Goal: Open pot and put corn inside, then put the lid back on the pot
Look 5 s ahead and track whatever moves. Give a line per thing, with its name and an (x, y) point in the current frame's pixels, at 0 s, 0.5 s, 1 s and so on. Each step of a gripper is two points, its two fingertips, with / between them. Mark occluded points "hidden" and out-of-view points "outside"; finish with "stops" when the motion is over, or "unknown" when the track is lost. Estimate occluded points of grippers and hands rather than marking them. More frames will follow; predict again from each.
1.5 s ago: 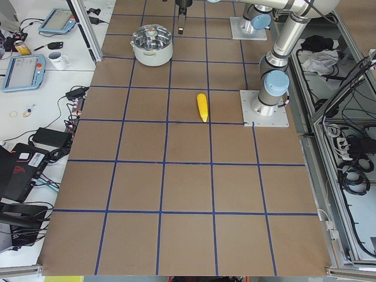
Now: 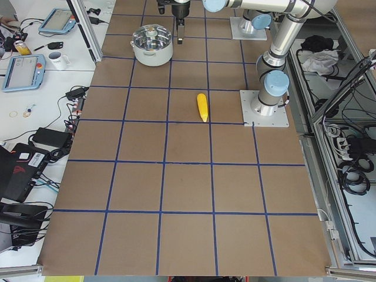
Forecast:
glass pot lid: (152, 36) (152, 36) (152, 36) (152, 36) (152, 36) (152, 36) (152, 36) (152, 36) (152, 36) (153, 35) (156, 28)
robot's left gripper: (180, 44)/(178, 32) (185, 65)/(177, 54) (195, 77)/(182, 69) (204, 81)/(189, 77) (208, 87)/(192, 85) (209, 94)/(193, 94) (205, 101)/(190, 100) (210, 102)/(195, 103) (215, 103)/(201, 106) (215, 106)/(202, 109) (211, 107)/(204, 108)
robot's right gripper: outside outside outside outside (146, 21)/(150, 13) (146, 32)/(149, 23) (149, 34)/(151, 25) (150, 34)/(152, 26) (148, 35)/(150, 27) stops

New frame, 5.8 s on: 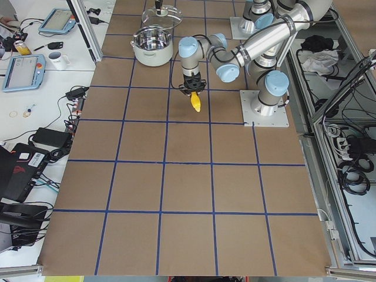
yellow corn cob: (194, 98) (175, 74) (155, 51) (151, 42) (146, 33) (145, 28) (151, 30) (155, 32) (152, 37) (152, 41) (153, 43)
robot's left gripper: (198, 97)/(192, 98) (178, 78)/(173, 78) (158, 51)/(152, 51) (138, 37)/(133, 36) (141, 31)/(136, 31) (151, 25)/(147, 25) (158, 29)/(153, 29) (158, 33)/(153, 33) (155, 38)/(150, 38) (155, 42)/(150, 42) (158, 43)/(147, 43)
robot's right gripper: (158, 14)/(159, 10) outside outside stops

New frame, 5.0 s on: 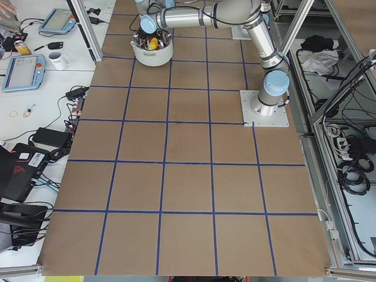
robot's left gripper: (158, 43)/(147, 43) (159, 34)/(145, 33) (157, 30)/(141, 28) (162, 41)/(144, 38) (167, 44)/(151, 38) (167, 47)/(152, 40) (165, 48)/(154, 38) (163, 47)/(157, 36) (165, 45)/(162, 35) (172, 46)/(170, 35) (171, 46)/(170, 35)
robot's right gripper: outside outside outside outside outside outside outside (155, 3)/outside (145, 26)/(147, 22) (146, 32)/(148, 27) (147, 33)/(149, 28)

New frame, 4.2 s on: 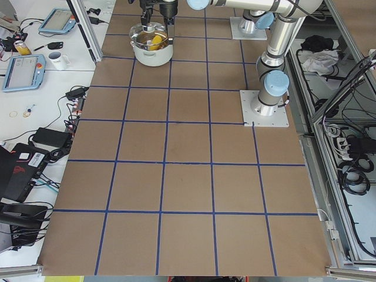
robot's right gripper: (145, 30)/(148, 25) (147, 33)/(149, 28) (147, 33)/(149, 28) (148, 34)/(149, 29) (148, 34)/(149, 29) (148, 34)/(150, 29) (149, 34)/(151, 30) (149, 35)/(151, 30) (148, 32)/(151, 23) (161, 15)/(163, 6) outside

